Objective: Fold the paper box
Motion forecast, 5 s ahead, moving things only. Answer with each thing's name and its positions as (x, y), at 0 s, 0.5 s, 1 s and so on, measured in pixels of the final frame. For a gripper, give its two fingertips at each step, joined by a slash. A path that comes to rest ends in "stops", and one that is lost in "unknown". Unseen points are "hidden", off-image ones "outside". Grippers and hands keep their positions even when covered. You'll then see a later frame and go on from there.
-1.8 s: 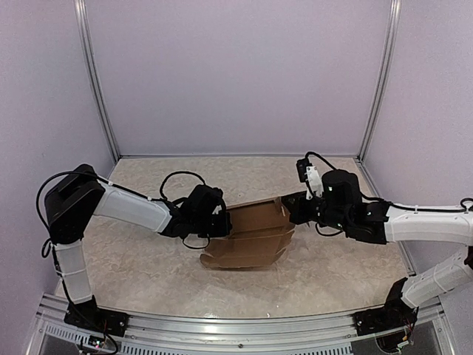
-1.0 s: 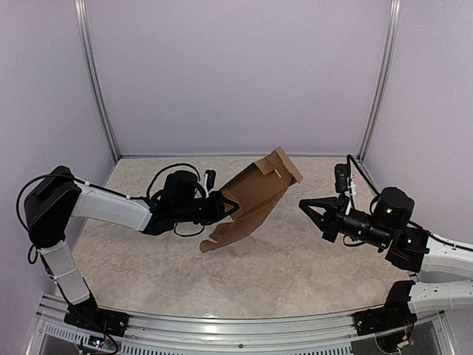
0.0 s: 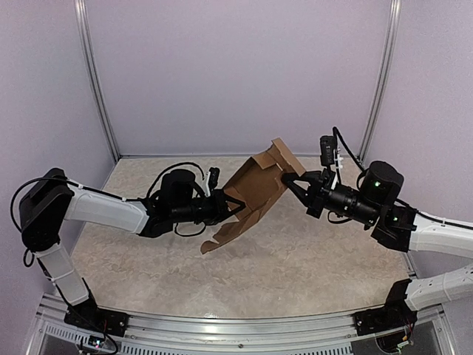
brown cardboard box: (254, 192) (254, 200) (254, 202) (246, 205) (233, 212) (231, 219) (228, 225) (227, 226) (227, 221) (227, 219) (227, 216)
robot's left gripper: (243, 206)/(244, 205) (238, 209)/(239, 209) (235, 210)/(235, 210) (228, 202)/(229, 202) (208, 197)/(209, 197) (203, 198)/(204, 199) (206, 201)/(207, 201) (207, 201)/(208, 201) (204, 198)/(205, 198) (202, 199)/(203, 200) (200, 199)/(201, 199)
robot's right gripper: (283, 177)/(283, 177) (278, 189)/(278, 189) (281, 200)/(281, 200) (291, 199)/(291, 199) (302, 211)/(304, 208) (296, 212)/(303, 202) (284, 219)/(290, 209) (276, 218)/(281, 209) (267, 209)/(275, 201) (257, 209)/(267, 202) (255, 201)/(264, 197)

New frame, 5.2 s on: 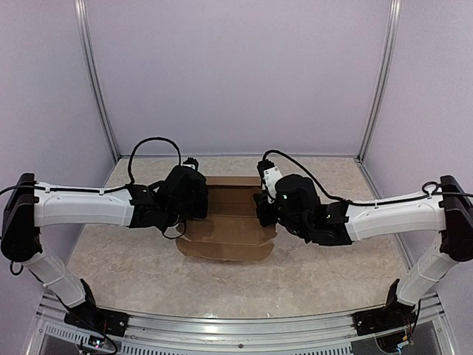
brown cardboard box: (227, 214) (226, 214) (225, 213) (224, 212) (226, 215) (230, 241) (233, 261) (232, 265) (233, 267) stops
robot's left gripper: (199, 198)/(200, 198) (197, 198)/(198, 198) (194, 198)/(195, 198) (191, 198)/(204, 199) (185, 204)/(207, 205) (175, 199)/(197, 201) (199, 197)/(205, 198) (228, 206)/(228, 206) (235, 219)/(235, 219) (238, 225)/(239, 225) (239, 227)/(239, 227)
robot's right gripper: (254, 197)/(262, 194) (251, 193)/(259, 191) (253, 189)/(254, 189) (251, 186)/(252, 186) (249, 185)/(250, 185) (246, 204)/(246, 204) (233, 227)/(233, 227) (234, 231)/(234, 231) (234, 234)/(234, 233) (233, 236)/(236, 233) (231, 237)/(236, 232)

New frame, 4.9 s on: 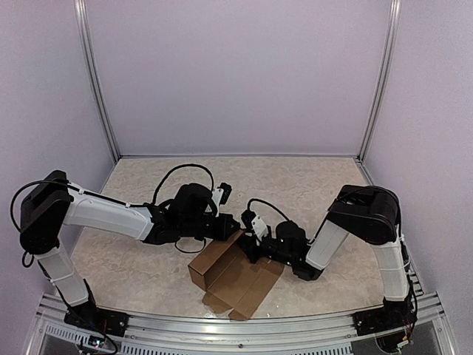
brown cardboard box: (234, 270) (233, 270) (235, 266) (236, 261) (236, 259) (236, 257) stops
robot's left gripper: (239, 227)/(239, 227) (238, 227)/(238, 227) (222, 220)/(233, 221) (198, 203)/(214, 204) (190, 216)/(206, 218) (186, 210)/(202, 211) (188, 202)/(204, 204) (200, 210)/(216, 213) (203, 218)/(219, 221) stops
robot's right gripper: (232, 238)/(236, 233) (230, 233)/(231, 232) (233, 230)/(234, 229) (242, 226)/(243, 225) (243, 229)/(250, 225) (252, 229)/(265, 219) (279, 232)/(294, 225) (285, 257)/(299, 257) (281, 268)/(294, 272) (277, 262)/(288, 267) (277, 261)/(283, 265)

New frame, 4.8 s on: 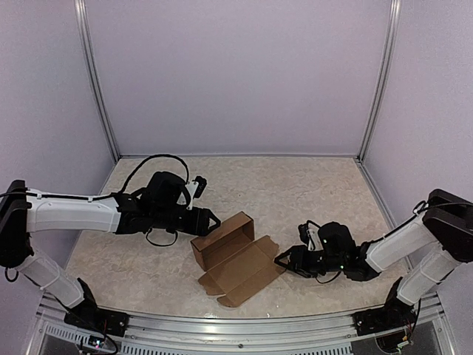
brown cardboard box: (236, 257) (236, 252) (235, 244) (244, 240) (260, 238) (271, 227) (281, 216) (290, 219) (295, 227) (295, 231) (295, 231)
robot's left gripper: (204, 221)/(219, 223) (204, 221)/(219, 223) (201, 215)/(216, 217) (198, 206)/(213, 208) (202, 206)/(217, 209) (206, 191)/(220, 193) (203, 195)/(217, 197) (202, 198)/(216, 201) (200, 201)/(214, 203) (200, 203)/(215, 205) (213, 214)/(228, 222)
robot's right gripper: (276, 260)/(284, 265) (282, 266)/(282, 266) (281, 246)/(281, 246) (289, 221)/(289, 221) (300, 208)/(300, 208) (297, 193)/(297, 192) (301, 179)/(301, 179) (289, 192)/(289, 192) (276, 199)/(275, 190) (294, 194)/(300, 169) (318, 201)/(338, 187)

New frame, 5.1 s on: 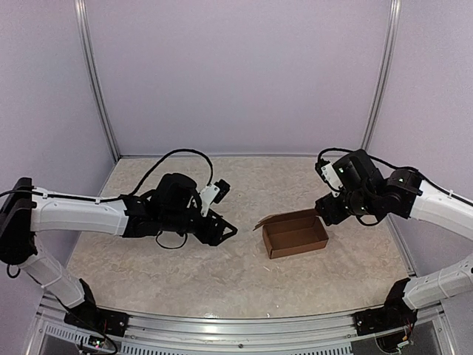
brown cardboard box: (295, 231) (295, 231) (295, 231) (295, 231) (291, 231) (278, 237) (258, 242) (254, 243) stops
robot's left gripper: (221, 219)/(236, 231) (240, 218)/(254, 235) (253, 215)/(263, 228) (258, 217)/(263, 223) (258, 222)/(259, 222) (241, 228)/(241, 228) (219, 229)/(219, 229) (215, 232)/(216, 232) stops
robot's right gripper: (317, 208)/(337, 196) (320, 201)/(341, 192) (326, 195)/(346, 186) (326, 195)/(347, 187) (324, 197)/(344, 189) (313, 203)/(332, 193) (305, 213)/(321, 196) (296, 236)/(310, 217) (293, 230)/(306, 215) (292, 228)/(299, 219) (295, 227)/(295, 227)

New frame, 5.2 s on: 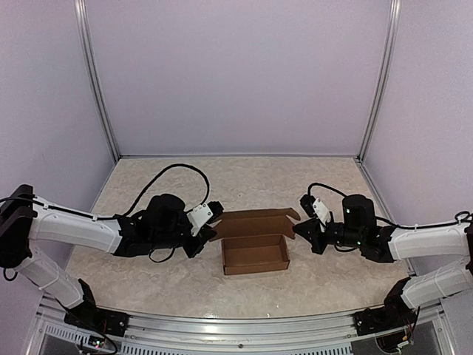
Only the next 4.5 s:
robot's left gripper: (213, 231)/(215, 234) (206, 219)/(213, 229) (208, 223)/(211, 227) (214, 223)/(214, 224) (220, 228)/(220, 228) (224, 227)/(224, 227) (224, 229)/(225, 230) (224, 235)/(224, 235) (222, 239)/(222, 239) (221, 239)/(222, 240)
robot's right gripper: (294, 228)/(294, 228) (294, 232)/(294, 232) (294, 233)/(294, 233) (292, 234)/(292, 234) (286, 230)/(286, 230) (283, 231)/(283, 231) (283, 234)/(283, 234) (283, 238)/(283, 238) (281, 243)/(282, 243) (279, 247)/(286, 244)

